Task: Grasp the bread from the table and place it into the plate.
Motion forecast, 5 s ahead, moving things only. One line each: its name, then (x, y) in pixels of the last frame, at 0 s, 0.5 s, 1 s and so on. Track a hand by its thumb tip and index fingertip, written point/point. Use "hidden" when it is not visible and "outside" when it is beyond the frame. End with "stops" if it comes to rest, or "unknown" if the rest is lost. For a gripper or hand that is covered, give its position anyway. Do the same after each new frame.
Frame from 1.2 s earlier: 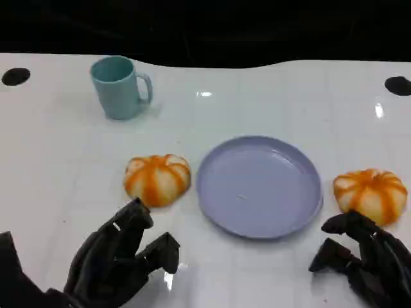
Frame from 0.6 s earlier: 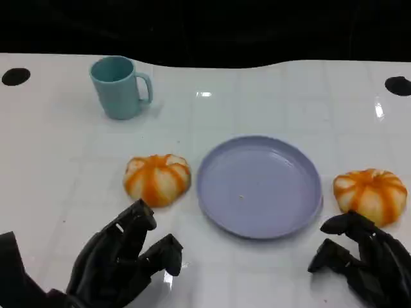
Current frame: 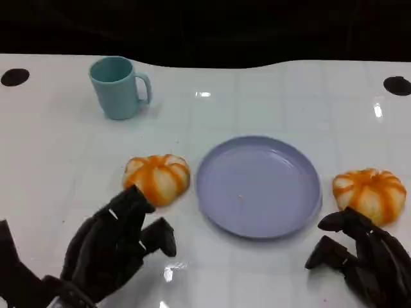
orange-striped bread bun: (157, 180) (157, 180) (157, 180) (157, 180) (157, 180) (158, 181) (159, 182) (155, 161) (172, 137) (215, 139) (242, 146)
hand on the left: (172, 255)/(152, 210) (180, 200)/(175, 184) (167, 211)/(183, 148) (160, 213)/(184, 148) (154, 206)/(176, 157) (150, 200)/(167, 162) (146, 197)/(164, 166) (144, 181)/(159, 146) (160, 164)/(174, 122) (194, 165)/(218, 122) (217, 168)/(246, 128)

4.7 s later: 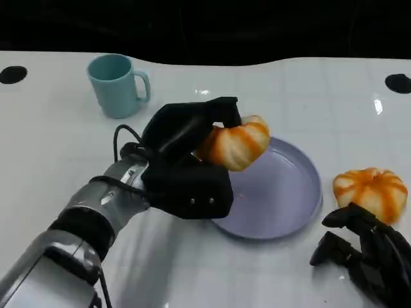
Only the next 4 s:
orange-striped bread bun: (232, 143) (249, 148) (259, 164) (250, 189) (248, 194) stops
hand on the left: (207, 168)/(235, 125) (223, 169)/(253, 129) (234, 177)/(263, 144) (236, 171)/(263, 136) (227, 167)/(243, 139) (215, 167)/(224, 150) (197, 187)/(211, 174) (188, 241)/(168, 195) (177, 259)/(156, 213)

